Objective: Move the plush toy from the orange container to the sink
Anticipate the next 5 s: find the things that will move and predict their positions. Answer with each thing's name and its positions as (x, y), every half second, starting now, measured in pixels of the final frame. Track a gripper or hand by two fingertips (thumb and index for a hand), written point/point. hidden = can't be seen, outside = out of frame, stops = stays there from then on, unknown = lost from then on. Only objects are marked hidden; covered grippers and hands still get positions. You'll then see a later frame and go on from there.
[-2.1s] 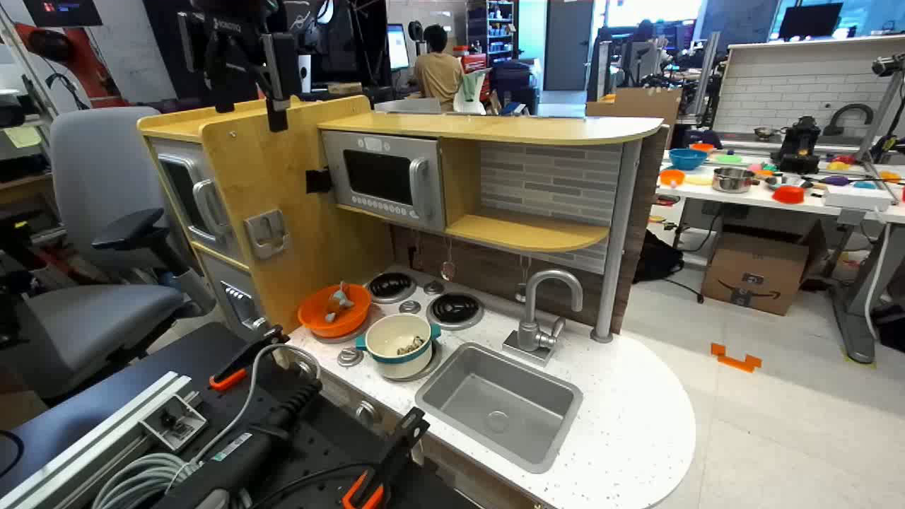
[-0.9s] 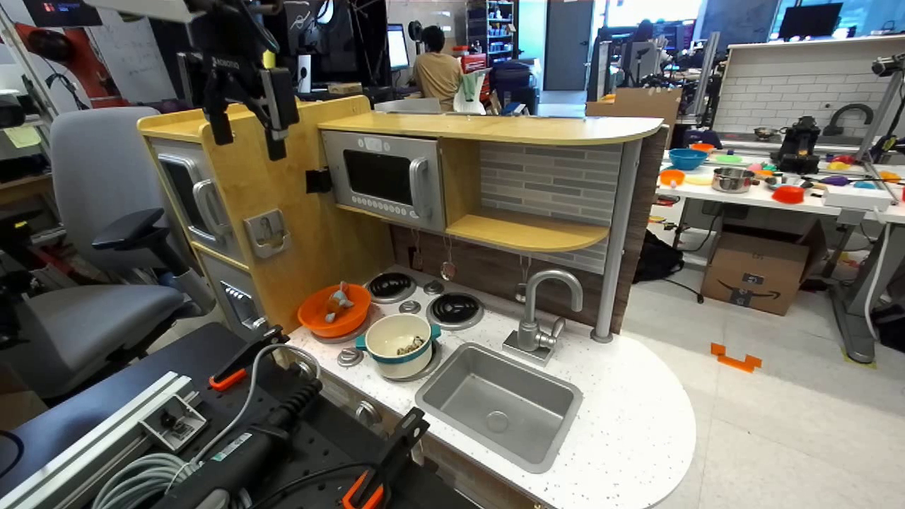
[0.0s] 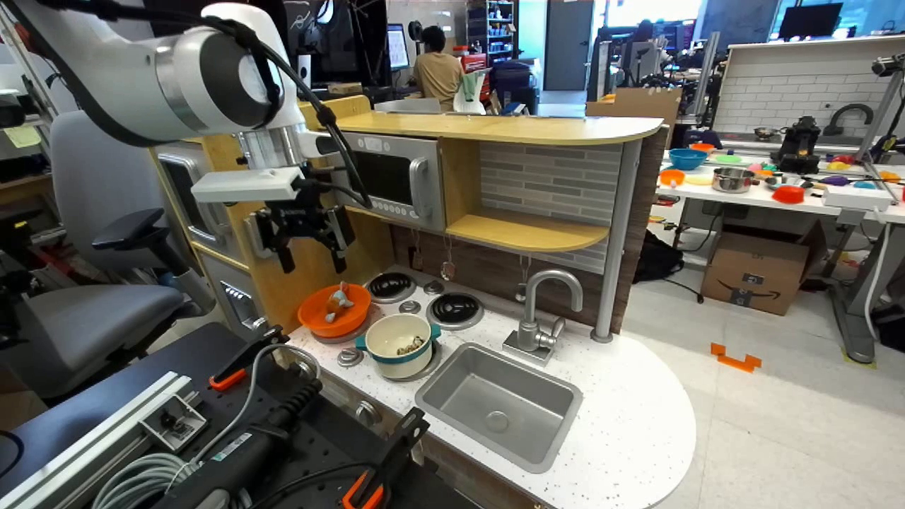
white VR controller: hidden hidden (758, 489) (720, 475) (691, 472) (666, 475) (654, 472) (647, 475) (648, 495) hidden hidden
human hand: outside outside (775, 468)/(714, 436) (737, 448)/(677, 426) (703, 442)/(641, 433) (672, 444)/(605, 447) (659, 442)/(595, 453) (653, 449)/(592, 457) (663, 479)/(597, 469) outside outside
gripper: (344, 273)/(297, 273) (350, 295)/(307, 297) (358, 298)/(318, 300) (362, 280)/(324, 282) (356, 290)/(318, 294) (356, 286)/(317, 296) (354, 289)/(317, 306) (357, 293)/(322, 311) (354, 293)/(320, 311) (350, 297)/(316, 315) (343, 315)/(307, 332)

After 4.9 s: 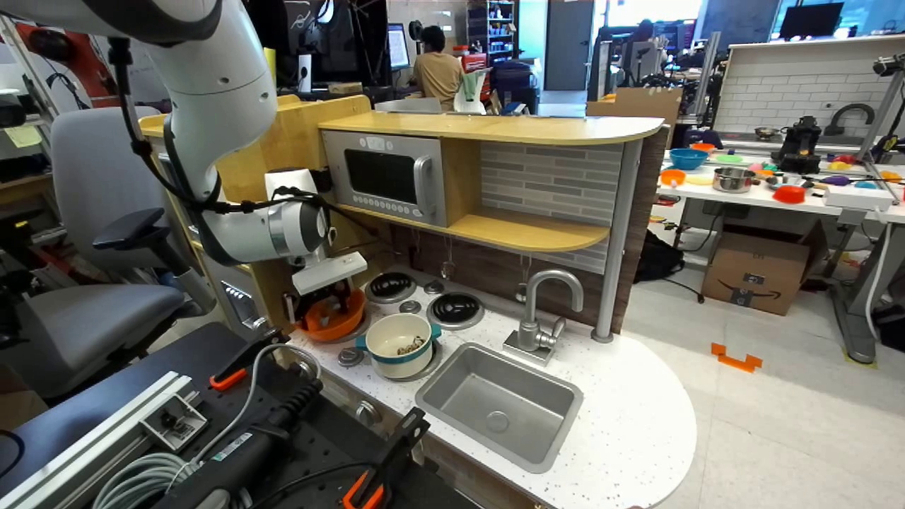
small blue and brown plush toy: (332, 308) (328, 311) (334, 304) (342, 289) (334, 277) (358, 272) (403, 281) (470, 297) (478, 315) (486, 334) (493, 366)
gripper: (344, 313)/(309, 330) (341, 316)/(314, 329) (341, 314)/(335, 317) (347, 299)/(344, 300) (338, 289)/(335, 290) (363, 288)/(359, 288) (408, 297)/(403, 297) (474, 316)/(469, 316) (475, 333)/(470, 332) (483, 348)/(479, 347) (491, 385)/(487, 384)

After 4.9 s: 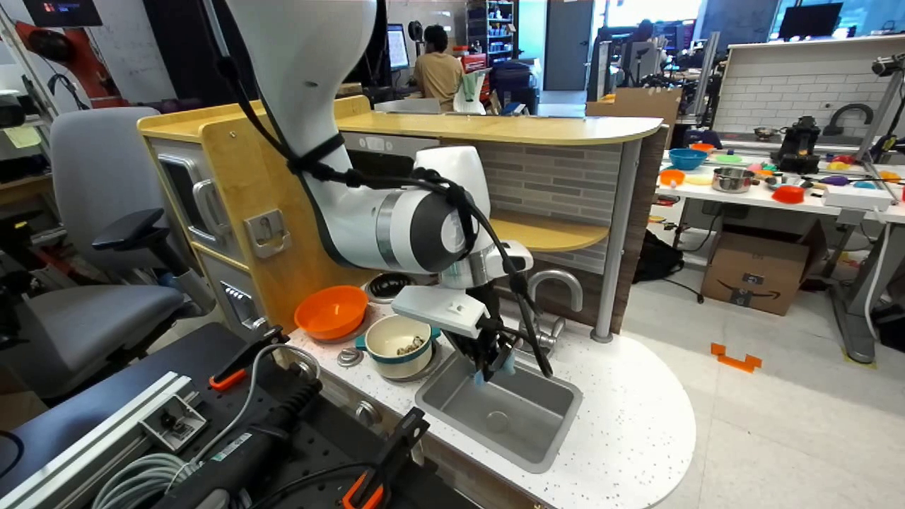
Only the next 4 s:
small blue and brown plush toy: (492, 362) (501, 391) (511, 396) (516, 415) (519, 427) stops
gripper: (489, 379)/(485, 378) (500, 408)/(496, 407) (509, 414)/(505, 413) (527, 410)/(497, 407) (525, 393)/(479, 390) (498, 374)/(448, 368) (458, 336)/(402, 333) (399, 314)/(334, 314) (388, 310)/(321, 311)

